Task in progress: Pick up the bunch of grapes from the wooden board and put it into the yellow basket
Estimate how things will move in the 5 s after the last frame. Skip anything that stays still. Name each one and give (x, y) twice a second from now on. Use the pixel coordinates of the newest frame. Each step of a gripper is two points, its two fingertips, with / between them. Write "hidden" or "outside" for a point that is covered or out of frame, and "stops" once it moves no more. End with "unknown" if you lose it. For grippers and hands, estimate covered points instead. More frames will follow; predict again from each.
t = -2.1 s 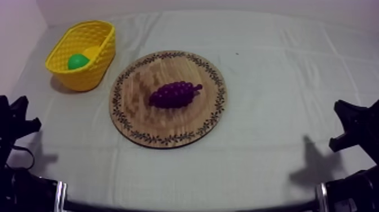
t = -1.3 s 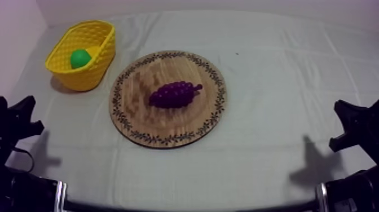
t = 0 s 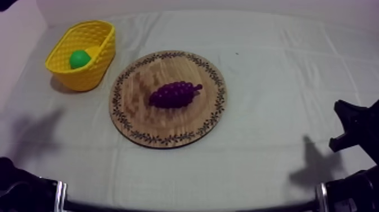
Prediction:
purple bunch of grapes: (174, 95) (174, 95) (174, 95) (174, 95) (174, 95) (174, 95) (174, 95) (174, 95) (176, 93) (149, 81) (122, 68)
robot's left gripper: outside outside (155, 19)/(155, 19) (156, 33)/(167, 46) (140, 37)/(166, 72) (142, 68)/(163, 103) (153, 77)/(171, 109) (166, 77)/(183, 107) (173, 83)/(185, 102) (167, 73)/(180, 90) (126, 72)/(142, 87)

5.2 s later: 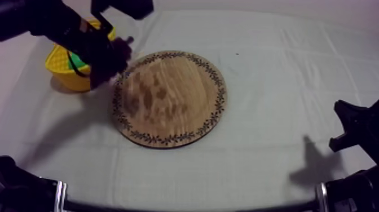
purple bunch of grapes: (111, 63) (83, 24) (73, 33) (73, 40) (85, 60) (82, 64) stops
green ball: (79, 62) (79, 62) (79, 62) (79, 62) (83, 50) stops
robot's left gripper: (109, 59)/(127, 73) (81, 21)/(100, 26) (70, 33)/(88, 34) (70, 41)/(88, 42) (57, 34)/(88, 35) (49, 17)/(54, 17) (26, 42)/(26, 42) (26, 90)/(26, 90) (32, 101)/(32, 101) (30, 101)/(30, 101) (27, 102)/(27, 102)

